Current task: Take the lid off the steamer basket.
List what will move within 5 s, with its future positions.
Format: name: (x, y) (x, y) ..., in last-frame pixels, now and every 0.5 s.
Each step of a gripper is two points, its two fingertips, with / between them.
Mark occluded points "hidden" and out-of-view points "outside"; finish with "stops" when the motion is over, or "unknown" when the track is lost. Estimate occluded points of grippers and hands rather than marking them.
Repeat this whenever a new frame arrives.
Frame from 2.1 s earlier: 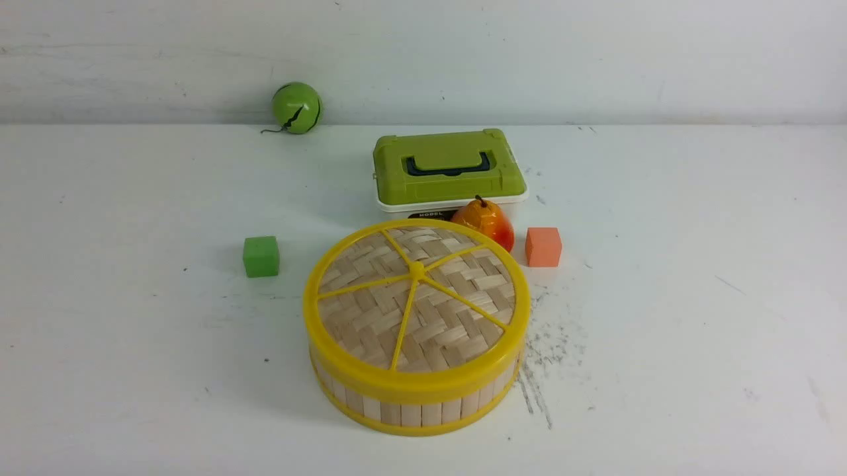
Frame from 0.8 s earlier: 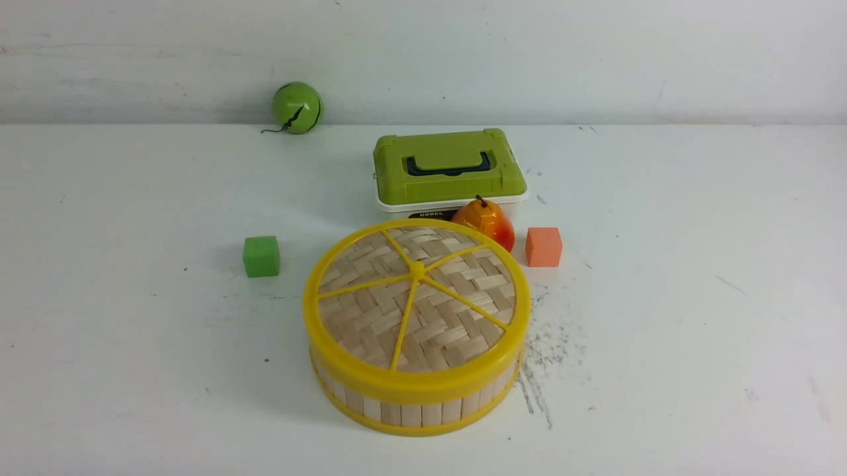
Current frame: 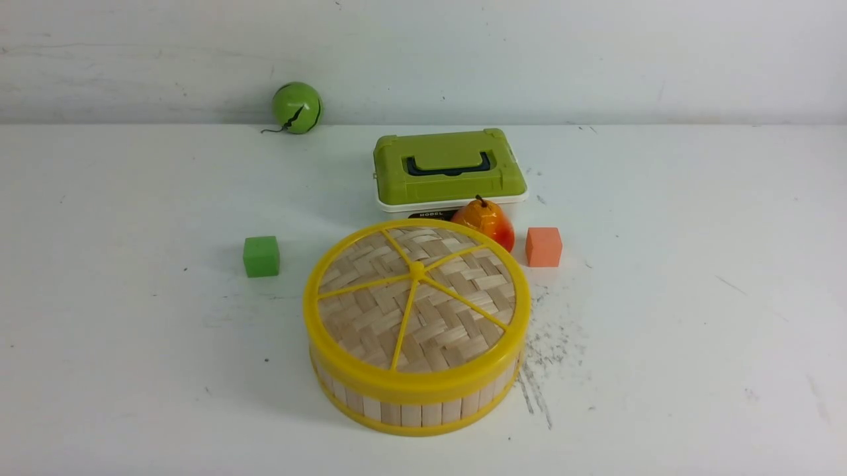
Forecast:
yellow-rimmed woven steamer lid: (417, 305) (417, 305) (417, 305) (417, 305) (417, 305) (417, 306) (418, 305) (420, 273) (431, 246) (568, 292) (695, 337)
robot's right gripper: outside outside outside outside (694, 229)/(695, 227) (464, 219)/(469, 215) (400, 269)/(435, 241) (402, 275)/(420, 261) (411, 192)/(421, 184) (656, 192)/(668, 186) (688, 296)/(700, 294)

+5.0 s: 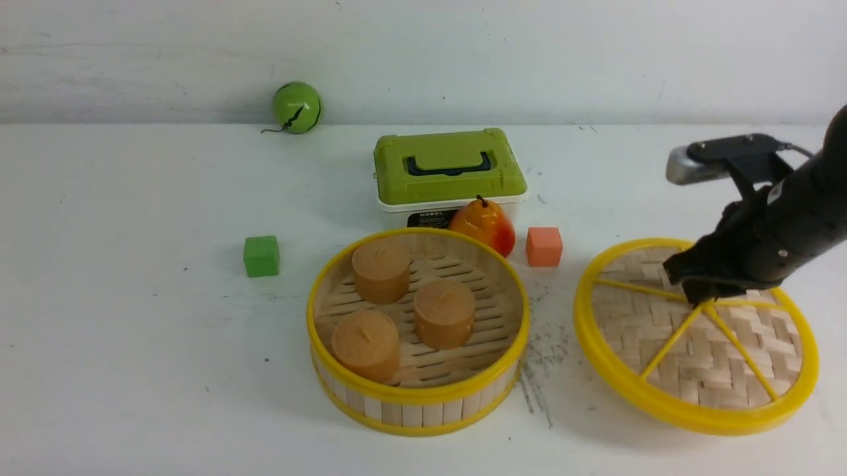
yellow-rimmed woven steamer lid: (696, 335) (681, 360) stops
robot's right gripper: (690, 291)/(703, 288) (671, 324)/(685, 321) (690, 264)/(733, 255) outside outside outside outside outside outside stops

